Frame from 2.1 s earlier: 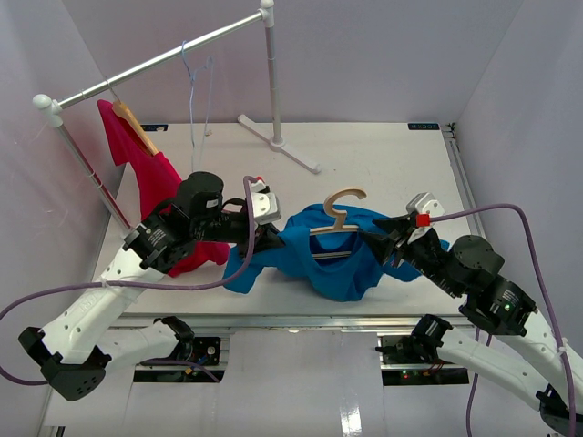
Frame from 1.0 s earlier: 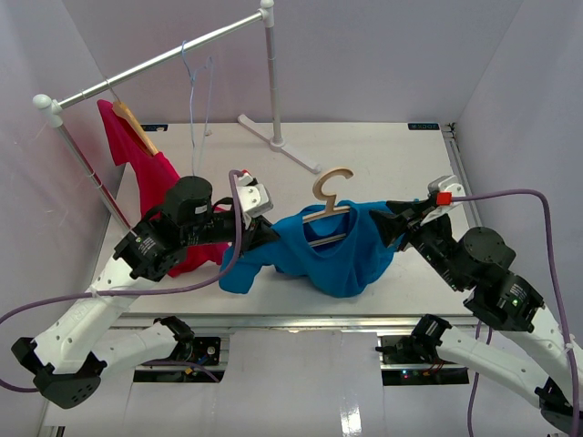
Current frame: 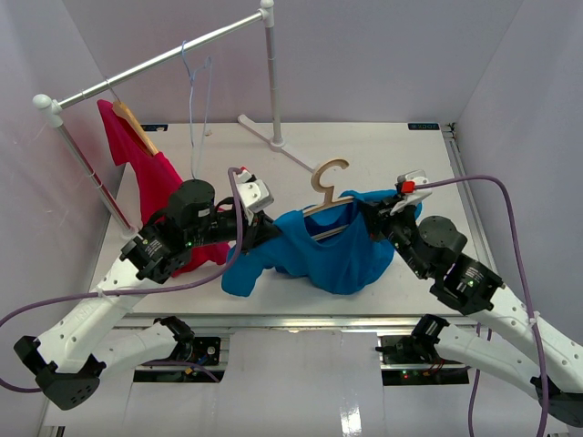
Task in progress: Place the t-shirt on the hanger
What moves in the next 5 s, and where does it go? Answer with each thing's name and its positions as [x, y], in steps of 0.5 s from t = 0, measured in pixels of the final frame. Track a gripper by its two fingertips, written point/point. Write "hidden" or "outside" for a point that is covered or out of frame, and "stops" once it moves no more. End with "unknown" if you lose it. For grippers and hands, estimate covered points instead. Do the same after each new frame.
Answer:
blue t-shirt: [323, 243] [319, 241] [316, 246] [327, 255] [329, 257] [329, 258] [336, 259] [340, 262] [344, 263] [340, 263] [339, 263]
beige hanger with thick hook: [328, 214] [326, 214] [328, 216] [333, 236] [336, 243] [340, 242] [344, 242] [336, 245] [335, 249] [338, 252] [337, 253]
robot's left gripper: [281, 229]/[282, 229] [279, 231]/[279, 231] [278, 233]/[278, 233] [283, 251]/[284, 252] [283, 255]/[284, 256] [277, 242]/[279, 249] [271, 232]/[278, 251] [283, 232]/[288, 254] [280, 229]/[286, 253] [281, 234]/[284, 260] [290, 248]/[290, 266]
robot's right gripper: [361, 201]/[361, 201] [372, 195]/[373, 195] [353, 207]/[363, 201] [326, 217]/[338, 197] [316, 219]/[317, 216] [329, 214]/[331, 211] [331, 215]/[333, 212] [318, 225]/[320, 222] [315, 233]/[316, 229] [318, 236]/[319, 233] [318, 240]/[319, 236]

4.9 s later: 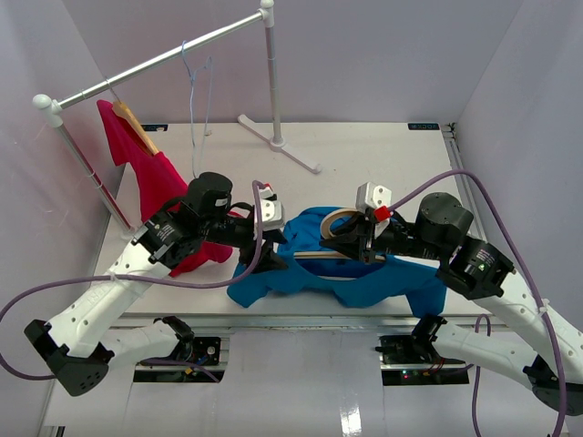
blue t-shirt: [339, 263] [337, 261] [320, 257] [302, 239] [275, 216] [281, 191] [275, 182] [271, 167] [263, 152] [260, 145] [258, 143]
beige hanger with thick hook: [338, 254] [334, 251] [326, 224] [288, 200] [237, 173] [246, 137] [239, 119] [240, 100] [236, 86] [233, 81] [231, 82]
robot's left gripper: [288, 243]/[289, 266] [289, 263]/[289, 263] [283, 248]/[283, 249] [259, 225]/[259, 225] [230, 208]/[230, 208] [248, 169]/[248, 169] [245, 149]/[245, 149] [247, 130]/[247, 130] [241, 110]/[241, 110] [238, 108]/[238, 108] [237, 108]/[271, 108]
robot's right gripper: [319, 240]/[320, 236] [315, 233]/[316, 230] [330, 224]/[351, 196] [364, 213]/[393, 191] [373, 217]/[403, 197] [369, 224]/[399, 203] [358, 224]/[388, 204] [361, 222]/[391, 204] [373, 223]/[404, 206] [371, 225]/[403, 208] [375, 227]/[407, 210]

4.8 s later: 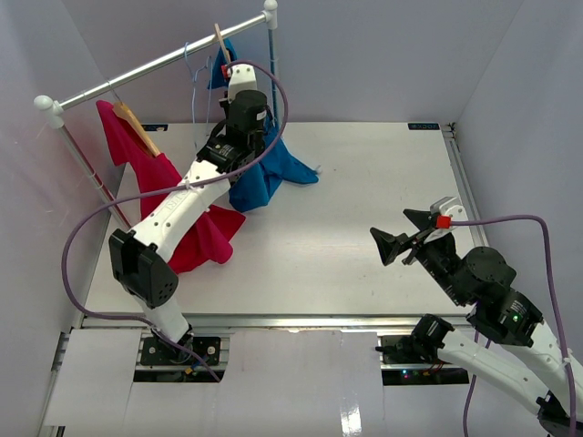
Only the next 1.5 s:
robot's left gripper: [239, 110]/[244, 110] [244, 103]/[278, 112] [290, 208]/[311, 222] [294, 212]/[313, 229]

